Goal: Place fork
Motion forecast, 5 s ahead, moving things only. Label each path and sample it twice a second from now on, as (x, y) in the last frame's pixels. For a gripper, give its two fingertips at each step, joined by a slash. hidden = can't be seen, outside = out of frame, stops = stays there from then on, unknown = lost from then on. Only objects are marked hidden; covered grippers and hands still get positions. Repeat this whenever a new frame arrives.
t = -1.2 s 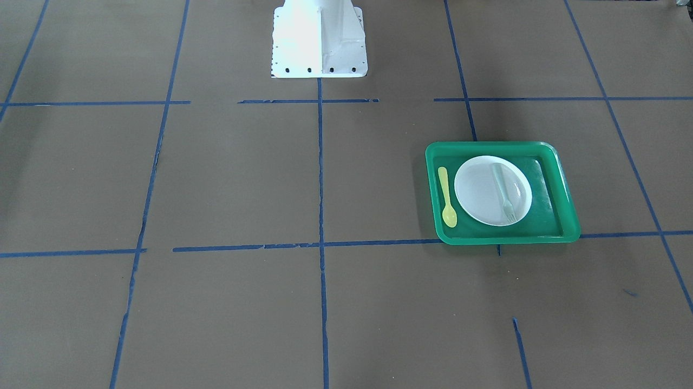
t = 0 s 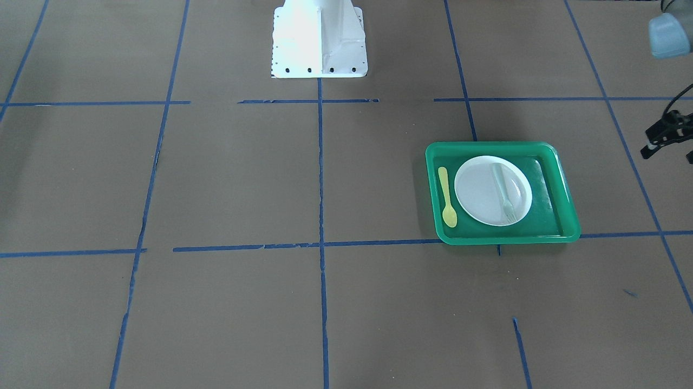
pale translucent plastic fork: (504, 191) (504, 191) (504, 191) (504, 191) (504, 191) (508, 191) (525, 188) (545, 184) (549, 187) (538, 189) (534, 190)
robot's left gripper: (685, 161)/(644, 156) (584, 183)/(547, 178) (535, 188)/(506, 186) (513, 188)/(493, 187) (512, 191)/(495, 190) (508, 191)/(498, 190) (507, 186)/(504, 186) (542, 181)/(538, 181) (544, 184)/(541, 184) (567, 186)/(541, 184) (671, 183)/(630, 179)

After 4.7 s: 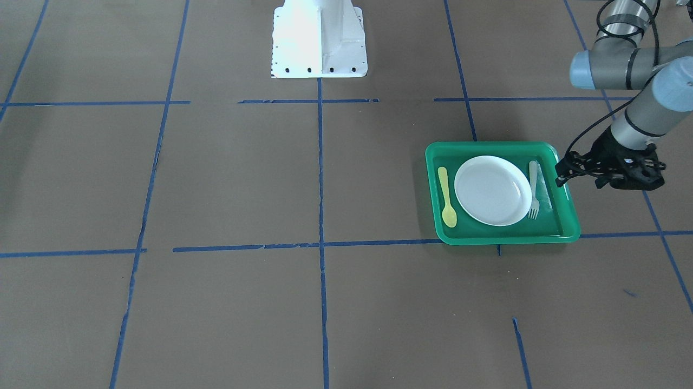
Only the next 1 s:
robot's left gripper: (593, 187)/(558, 184) outside/(674, 171) outside

